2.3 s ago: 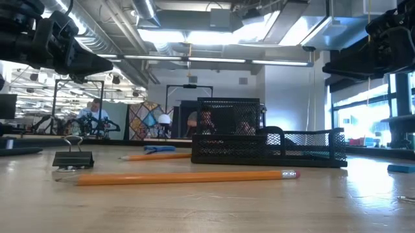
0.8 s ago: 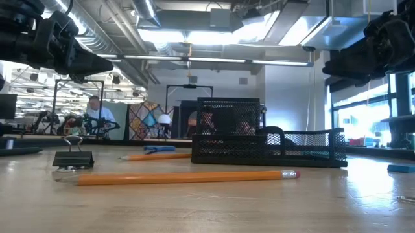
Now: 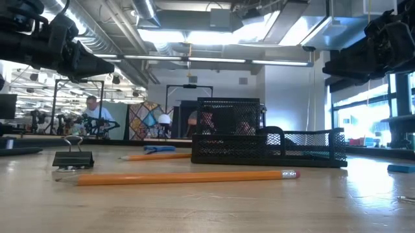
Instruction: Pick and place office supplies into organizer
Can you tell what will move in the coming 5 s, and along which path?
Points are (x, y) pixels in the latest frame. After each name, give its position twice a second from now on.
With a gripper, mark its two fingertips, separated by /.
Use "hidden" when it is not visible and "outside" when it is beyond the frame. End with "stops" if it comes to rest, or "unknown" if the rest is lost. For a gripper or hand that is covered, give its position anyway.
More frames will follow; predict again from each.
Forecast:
robot's left gripper: (115, 71)/(115, 69) (115, 71)/(115, 69) (115, 71)/(115, 69) (115, 71)/(115, 69) (115, 71)/(114, 68) (115, 71)/(112, 63) (119, 71)/(118, 64) (112, 93)/(117, 90) (53, 115)/(64, 117) (27, 123)/(44, 127) (24, 136)/(42, 141)

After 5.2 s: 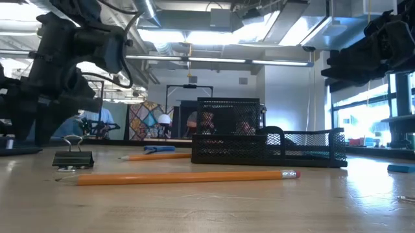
robot's left gripper: (20, 138)/(37, 144) (9, 149)/(27, 156) (15, 151)/(29, 156) (20, 153)/(30, 157) (23, 155)/(32, 158) (49, 153)/(54, 155) (60, 154)/(65, 156) (47, 156)/(53, 158) (38, 156)/(43, 158) (37, 156)/(42, 158) (43, 155)/(46, 158)

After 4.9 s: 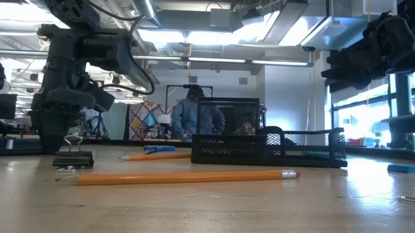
black pen: (18, 152) (18, 152) (18, 152) (18, 152) (18, 152) (18, 152) (18, 152) (42, 143) (130, 93) (200, 50) (217, 63)
robot's left gripper: (43, 155)/(46, 158) (47, 155)/(47, 157) (45, 155)/(45, 157) (39, 155)/(39, 157) (20, 154)/(18, 157) (26, 156)/(25, 158) (31, 157)/(31, 158) (58, 143)/(58, 143) (155, 80)/(155, 78) (211, 16)/(211, 14) (233, 51)/(233, 50)

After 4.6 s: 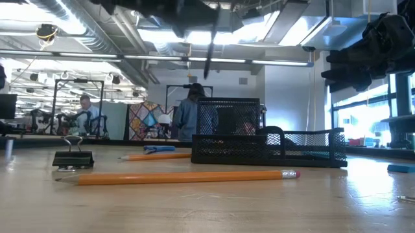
black pen: (213, 41) (218, 68) (223, 94) (227, 114) (227, 122) (228, 124) (228, 124) (228, 124) (228, 124) (233, 124) (233, 124)
orange pencil: (174, 156) (174, 156) (174, 156) (174, 156) (174, 156) (174, 156) (173, 156) (171, 156) (163, 156) (134, 155) (55, 148)
black mesh desk organizer: (263, 138) (263, 138) (263, 138) (263, 138) (263, 138) (263, 138) (263, 138) (263, 138) (263, 138) (272, 137) (272, 137)
robot's left gripper: (219, 21)/(219, 19) (234, 59)/(234, 58) (234, 93)/(235, 91) (234, 94)/(235, 91) (228, 74)/(228, 71) (182, 89)/(181, 86) (161, 126)/(161, 124) (146, 160)/(145, 159) (120, 164)/(119, 164) (84, 162)/(84, 162) (18, 141)/(17, 141)

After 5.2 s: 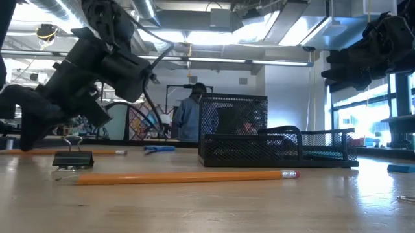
robot's left gripper: (26, 148)/(25, 148) (28, 148)/(27, 149) (28, 147)/(21, 149) (89, 133)/(84, 134) (129, 138)/(129, 138) (130, 140)/(129, 140) (129, 141)/(128, 142) (124, 157)/(123, 158) (123, 159)/(121, 160) stops

